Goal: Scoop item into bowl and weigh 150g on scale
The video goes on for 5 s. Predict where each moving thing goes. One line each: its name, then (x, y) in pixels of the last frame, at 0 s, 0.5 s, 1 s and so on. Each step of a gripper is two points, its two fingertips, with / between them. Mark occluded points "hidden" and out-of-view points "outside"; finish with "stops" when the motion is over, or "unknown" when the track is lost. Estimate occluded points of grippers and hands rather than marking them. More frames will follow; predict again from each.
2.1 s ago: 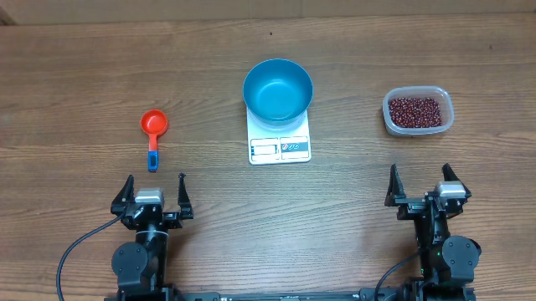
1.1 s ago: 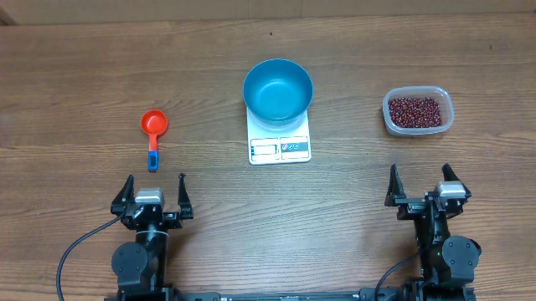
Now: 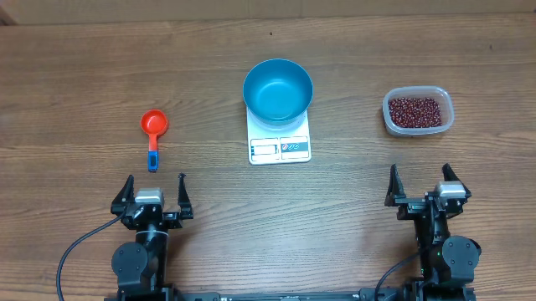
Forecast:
robot's left gripper: (134, 177)/(180, 176) (134, 177)/(180, 176) (130, 167)/(178, 167) (127, 132)/(176, 136) (136, 90)/(185, 102) (150, 89)/(194, 100) (138, 92)/(186, 100) (127, 99)/(172, 99) (105, 108)/(147, 98) (112, 108)/(147, 100) (125, 112)/(146, 112)

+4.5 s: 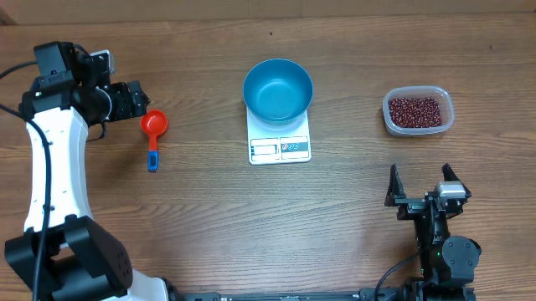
red scoop with blue handle: (154, 133) (154, 133) (154, 133) (158, 111) (162, 90) (201, 79) (263, 74) (292, 73) (297, 67) (299, 59) (303, 68)
robot's left gripper: (112, 108)/(147, 100) (125, 112)/(146, 112) (138, 122)/(150, 122) (145, 125)/(147, 125) (144, 106)/(144, 106) (195, 39)/(196, 39) (265, 58)/(265, 58) (276, 71)/(277, 71) (282, 67)/(282, 66) (283, 57)/(283, 57) (284, 75)/(284, 74)
robot's right gripper: (395, 167)/(442, 166) (395, 167)/(442, 166) (395, 167)/(442, 166) (395, 167)/(442, 166) (395, 167)/(442, 166) (395, 167)/(442, 166) (395, 167)/(442, 166) (395, 167)/(442, 166) (383, 169)/(426, 164) (368, 160)/(400, 145) (353, 111)/(370, 107)

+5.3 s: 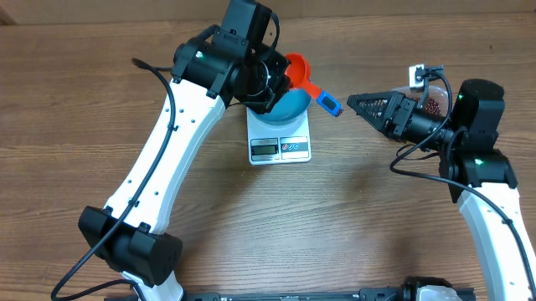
red scoop with blue handle: (306, 79) (312, 93) (312, 95) (312, 94) (312, 93) (313, 94) (315, 96) (315, 98) (323, 102) (359, 103) (395, 105)
robot's left gripper: (287, 86)/(287, 86) (294, 102)/(294, 102) (294, 105)/(295, 105) (295, 103)/(295, 103) (296, 102)/(296, 102) (292, 111)/(300, 93) (286, 120)/(303, 92) (279, 112)/(299, 92) (288, 79)/(306, 72) (290, 70)/(295, 70) (316, 145)/(317, 145)
robot's right gripper: (349, 101)/(360, 109) (327, 101)/(335, 106) (326, 104)/(331, 108) (328, 103)/(331, 106) (327, 102)/(332, 107) (329, 105)/(330, 105) (331, 105)/(331, 105) (332, 108)/(332, 108) (333, 112)/(333, 112) (409, 104)/(409, 104) (422, 112)/(423, 112)

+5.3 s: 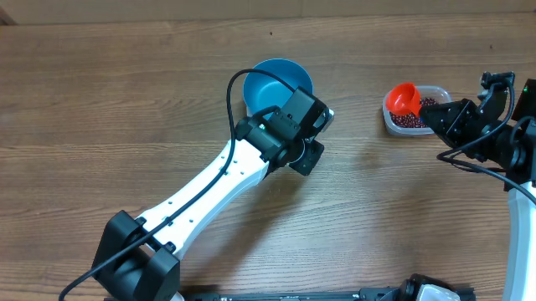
red scoop with blue handle: (416, 106) (417, 108) (417, 110) (417, 111) (418, 113) (418, 113) (418, 114) (418, 114) (418, 114) (417, 115) (416, 119)
robot's left gripper: (306, 152)/(306, 152) (294, 147)/(294, 147) (282, 141)/(282, 142) (284, 144)/(285, 144) (289, 142)/(289, 143) (289, 145)/(289, 145) (287, 145)/(287, 145) (286, 146)/(286, 146) (286, 146)/(286, 146) (296, 140)/(296, 140) (284, 145)/(295, 154)
robot's right gripper: (423, 113)/(423, 113) (424, 115)/(424, 116) (425, 118)/(425, 118) (425, 119)/(425, 119) (426, 120)/(426, 120) (425, 121)/(425, 121) (425, 121)/(425, 121) (425, 121)/(425, 121) (425, 122)/(425, 122) (425, 123)/(425, 123) (423, 128)/(423, 128)

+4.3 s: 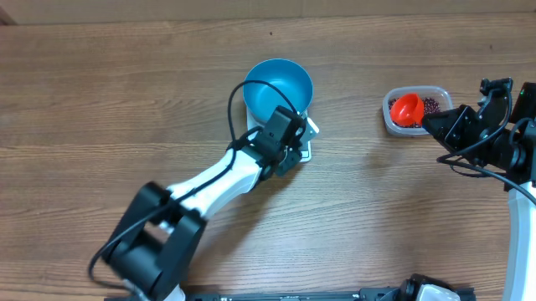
robot's left gripper: (286, 144)/(286, 145) (292, 141)/(296, 145) (273, 140)/(309, 167) (275, 139)/(310, 167) (255, 134)/(290, 162) (211, 120)/(246, 149) (203, 118)/(237, 147) (200, 116)/(236, 142) (204, 111)/(238, 139) (209, 113)/(241, 143) (209, 113)/(241, 143)

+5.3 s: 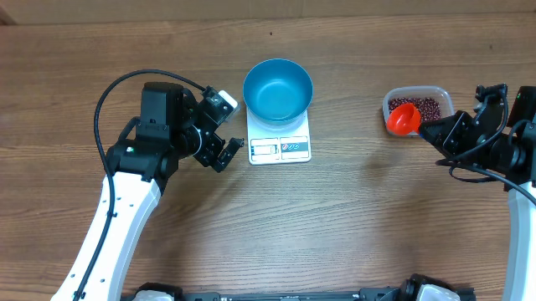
red scoop with blue handle: (414, 123) (411, 133) (427, 117) (442, 101) (448, 94) (440, 103) (430, 110) (422, 113) (431, 111) (438, 109) (436, 106)
robot's right gripper: (422, 130)/(422, 130) (419, 141)/(419, 141) (452, 123)/(452, 123) (457, 91)/(457, 91) (451, 95)/(451, 95) (440, 106)/(440, 106) (427, 114)/(427, 114) (427, 114)/(427, 114) (441, 120)/(441, 120) (453, 114)/(453, 114) (452, 113)/(452, 113)

